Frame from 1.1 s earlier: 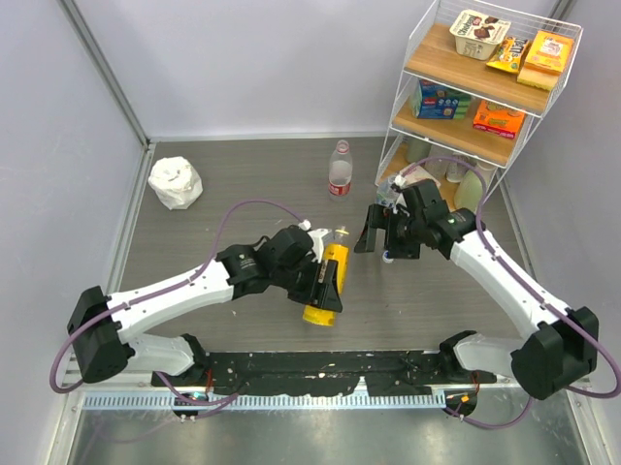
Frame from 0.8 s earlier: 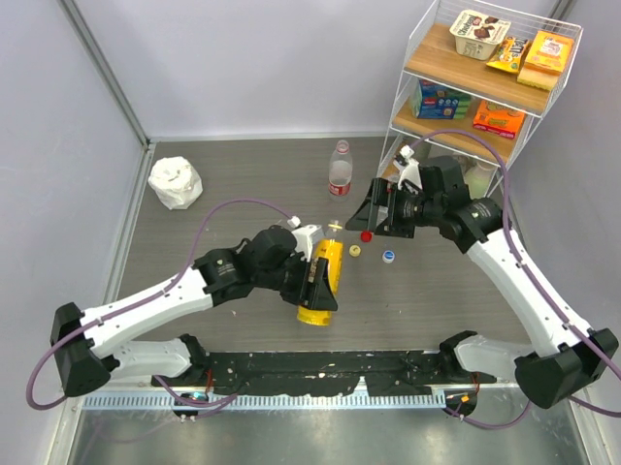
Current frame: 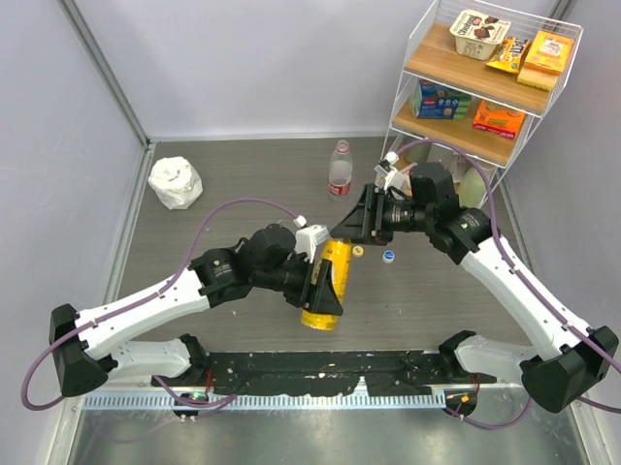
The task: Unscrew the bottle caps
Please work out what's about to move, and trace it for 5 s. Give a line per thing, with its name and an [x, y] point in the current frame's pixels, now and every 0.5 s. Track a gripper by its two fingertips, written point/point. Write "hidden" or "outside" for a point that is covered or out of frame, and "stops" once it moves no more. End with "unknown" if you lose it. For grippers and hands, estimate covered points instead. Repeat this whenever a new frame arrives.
yellow juice bottle: [328, 281] [325, 278] [340, 258] [329, 230] [314, 202] [309, 191] [309, 192] [309, 199] stops
robot's left gripper: [325, 302]/[341, 310] [320, 299]/[342, 308] [322, 285]/[351, 287] [284, 255]/[309, 241] [273, 241]/[296, 226] [253, 224]/[280, 214] [257, 223]/[283, 212] [257, 222]/[283, 211] [258, 223]/[284, 212] [257, 224]/[283, 213] [253, 241]/[279, 229]
robot's right gripper: [332, 233]/[344, 238] [331, 228]/[339, 230] [342, 212]/[353, 213] [346, 173]/[358, 174] [313, 169]/[323, 165] [301, 173]/[309, 162] [298, 180]/[304, 169] [299, 184]/[307, 174] [296, 188]/[314, 165] [301, 176]/[323, 153] [337, 181]/[365, 169]

